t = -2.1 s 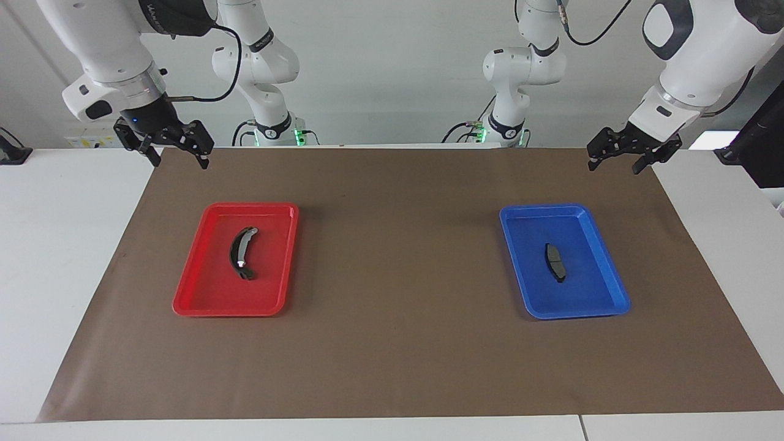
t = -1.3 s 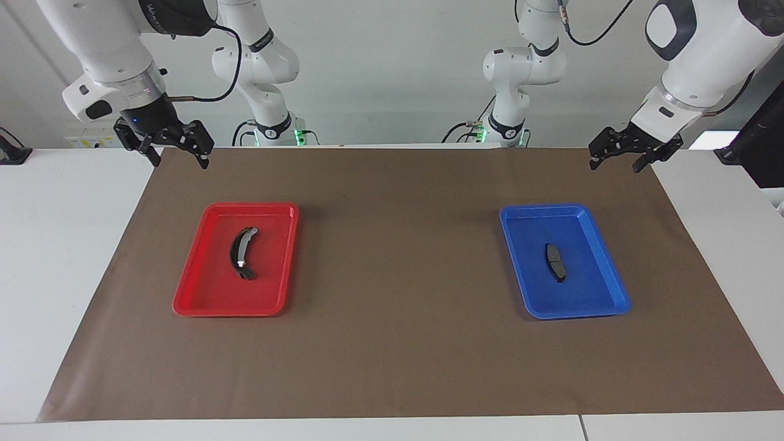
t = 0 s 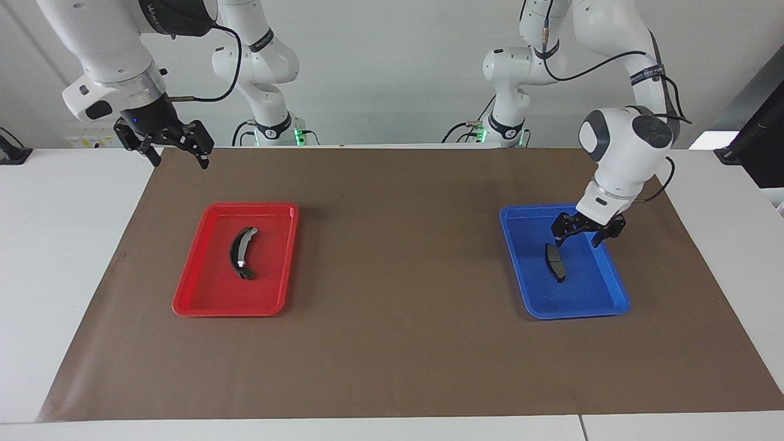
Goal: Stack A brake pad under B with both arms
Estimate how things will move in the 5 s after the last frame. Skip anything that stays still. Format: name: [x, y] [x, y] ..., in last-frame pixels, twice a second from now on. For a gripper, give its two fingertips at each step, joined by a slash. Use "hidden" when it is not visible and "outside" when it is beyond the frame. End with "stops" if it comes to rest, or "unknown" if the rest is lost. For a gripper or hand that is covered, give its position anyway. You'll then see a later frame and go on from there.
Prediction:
small flat dark brake pad: [555, 261] [555, 261] [556, 259] [567, 247] [509, 239] [424, 252] [408, 257] stops
curved black and silver brake shoe: [243, 252] [243, 252] [243, 252] [243, 252] [243, 252] [243, 252] [243, 252] [243, 252] [248, 249] [261, 245] [336, 244]
robot's left gripper: [562, 243]/[596, 243] [544, 259]/[574, 258] [546, 258]/[563, 257] [557, 242]/[571, 242] [495, 232]/[510, 233] [419, 247]/[433, 247] [397, 252]/[417, 253] [424, 238]/[459, 236] [521, 220]/[558, 214] [598, 166]/[638, 164] [616, 161]/[656, 159]
robot's right gripper: [158, 163]/[202, 165] [158, 163]/[202, 165] [158, 162]/[202, 165] [159, 171]/[203, 173] [187, 213]/[226, 214] [213, 248]/[247, 246] [221, 255]/[253, 253] [226, 255]/[254, 251] [234, 252]/[249, 250] [252, 244]/[269, 243] [328, 241]/[344, 242]

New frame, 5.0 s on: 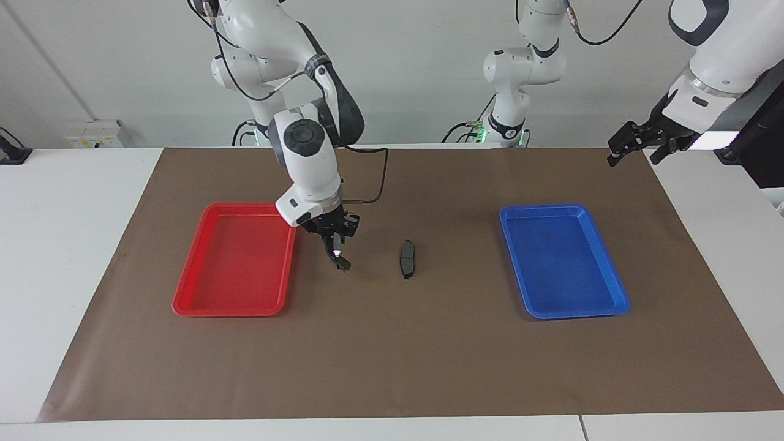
curved black and silver brake shoe: [336, 244] [383, 250] [393, 256] [402, 253] stops
robot's right gripper: [328, 241]/[344, 242] [373, 249]/[389, 251] [383, 255]/[398, 257] [389, 253]/[404, 254] [390, 256]/[405, 257] [390, 256]/[405, 258] [389, 257]/[407, 258] [382, 253]/[414, 256] [327, 242]/[362, 248] [242, 217]/[281, 223] [178, 181]/[217, 189]

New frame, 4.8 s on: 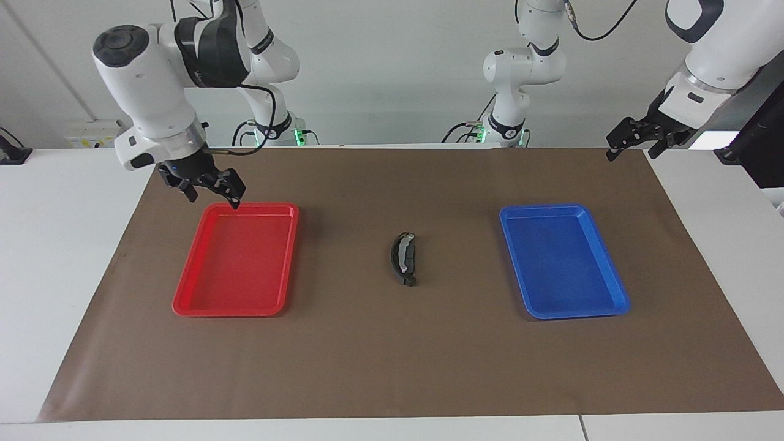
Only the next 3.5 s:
robot's right gripper: [198, 201]/[237, 208] [161, 152]/[202, 159] [169, 158]/[211, 164] stops

